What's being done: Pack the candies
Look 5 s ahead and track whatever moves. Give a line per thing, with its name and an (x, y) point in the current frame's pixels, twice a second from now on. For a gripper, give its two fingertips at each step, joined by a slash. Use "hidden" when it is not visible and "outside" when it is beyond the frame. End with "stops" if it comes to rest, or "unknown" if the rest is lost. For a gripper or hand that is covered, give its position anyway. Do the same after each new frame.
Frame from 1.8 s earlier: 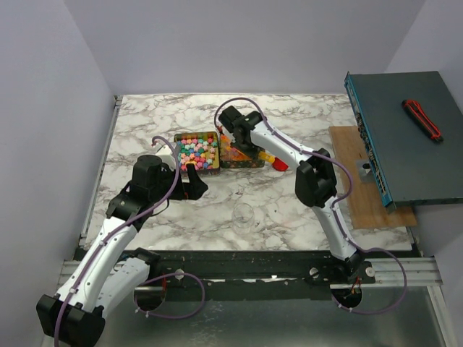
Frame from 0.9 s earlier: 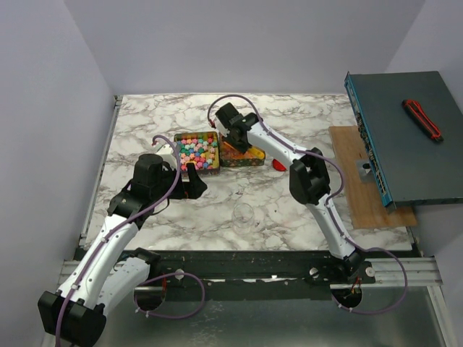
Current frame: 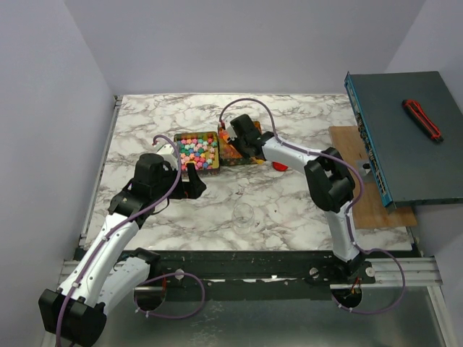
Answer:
orange plastic scoop: (242, 148) (247, 152) (249, 155) (254, 161) (260, 161) (262, 173) (261, 194) (265, 217) (267, 224) (268, 229) (269, 232)
robot's right gripper: (244, 151)/(247, 148) (245, 156)/(249, 153) (248, 162)/(252, 159) (254, 166)/(257, 164) (260, 165)/(264, 162) (263, 179)/(267, 176) (262, 201)/(266, 197) (265, 223)/(269, 219) (270, 231)/(274, 227) (271, 236)/(275, 232) (271, 238)/(276, 234)

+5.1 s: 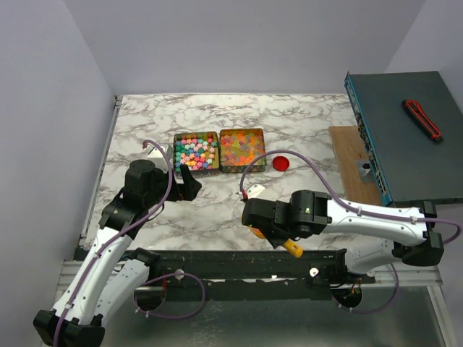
orange plastic scoop: (269, 233) (266, 233) (265, 233) (265, 232) (265, 230) (266, 228) (264, 224) (258, 216) (250, 207) (247, 203) (246, 202)
robot's left gripper: (177, 182)/(200, 184) (177, 182)/(200, 184) (177, 182)/(200, 184) (176, 183)/(200, 185) (176, 183)/(199, 185) (176, 183)/(199, 185) (180, 184)/(202, 187) (190, 183)/(210, 187) (192, 189)/(211, 193) stops
robot's right gripper: (271, 238)/(275, 234) (268, 239)/(273, 235) (268, 239)/(272, 235) (266, 238)/(271, 234) (267, 235)/(272, 232) (267, 235)/(271, 234) (265, 233)/(270, 230) (260, 224)/(263, 220) (249, 211)/(251, 205) (244, 206)/(246, 200) (246, 208)/(247, 202)

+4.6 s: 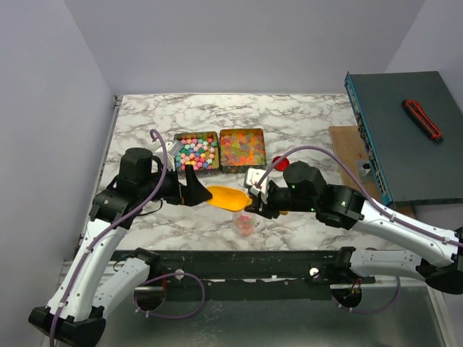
robot's left gripper: (192, 191)/(211, 194) (195, 190)/(213, 193) (203, 192)/(213, 194) (212, 199)/(214, 200) (214, 201)/(214, 201) (215, 201)/(215, 201) (215, 201)/(215, 201) (216, 200)/(216, 200) (216, 200)/(216, 200) (216, 199)/(217, 199) (212, 195)/(220, 195)
robot's right gripper: (245, 207)/(246, 201) (246, 208)/(247, 202) (245, 209)/(246, 203) (245, 210)/(246, 204) (246, 210)/(247, 203) (249, 209)/(251, 195) (250, 208)/(253, 194) (249, 207)/(251, 197) (249, 207)/(249, 201) (249, 207)/(250, 201) (248, 202)/(249, 196)

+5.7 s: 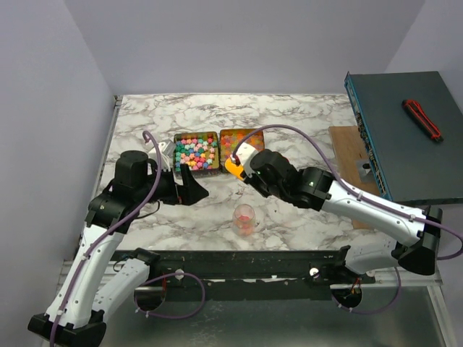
orange plastic scoop: (250, 175) hidden hidden hidden (279, 157) stops
tin of colourful star candies: (197, 153) (197, 153) (197, 153) (197, 153) (196, 153) (196, 154) (196, 155) (193, 154) (190, 154) (187, 153) (186, 153)
robot's left gripper: (188, 190)/(208, 192) (186, 193)/(207, 196) (198, 188)/(217, 186) (209, 182)/(226, 176) (224, 180)/(238, 170) (227, 175)/(241, 164) (224, 167)/(239, 156) (216, 158)/(232, 149) (213, 155)/(229, 148) (217, 152)/(225, 148) (222, 151)/(222, 151)
robot's right gripper: (256, 180)/(259, 175) (266, 167)/(270, 163) (277, 162)/(281, 158) (281, 157)/(285, 154) (285, 162)/(289, 159) stops

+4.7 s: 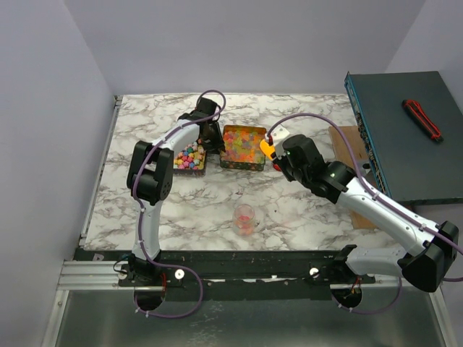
tin of translucent gummy candies: (243, 147) (243, 142) (246, 149) (249, 153) (250, 147) (246, 153) (246, 157) stops
robot's left gripper: (219, 152)/(224, 151) (223, 151)/(223, 151) (228, 161)/(228, 161) (228, 162)/(228, 162) (230, 160)/(230, 160) (226, 164)/(226, 164) (224, 166)/(224, 166) (228, 162)/(232, 161) (220, 161)/(230, 159) (212, 171)/(225, 171) (196, 182)/(213, 187)
robot's right gripper: (285, 164)/(289, 161) (285, 164)/(289, 161) (286, 163)/(290, 160) (286, 161)/(291, 158) (290, 163)/(295, 159) (289, 164)/(294, 160) (288, 165)/(292, 162) (288, 166)/(293, 163) (286, 169)/(290, 166) (285, 166)/(289, 162) (280, 157)/(282, 152)

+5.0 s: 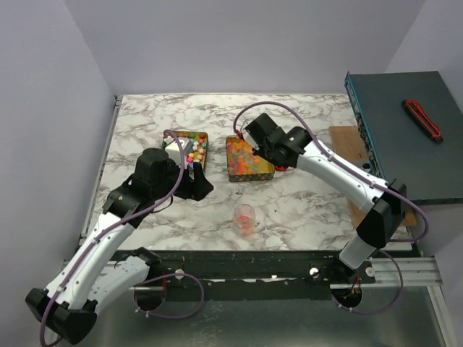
orange plastic scoop: hidden (259, 162) (254, 163) (252, 164) (252, 164) (251, 164) (248, 164) (248, 163) (249, 163) (255, 164) (257, 157)
robot's left gripper: (196, 182)/(213, 187) (182, 183)/(205, 190) (170, 179)/(195, 184) stops
robot's right gripper: (280, 157)/(283, 152) (277, 160)/(279, 155) (273, 162)/(274, 157) (270, 164)/(271, 159) (263, 165)/(264, 160) (253, 168)/(255, 164) (246, 166)/(249, 163) (245, 165)/(248, 162) (251, 167)/(254, 164) (256, 168)/(259, 166) (259, 162)/(263, 159)

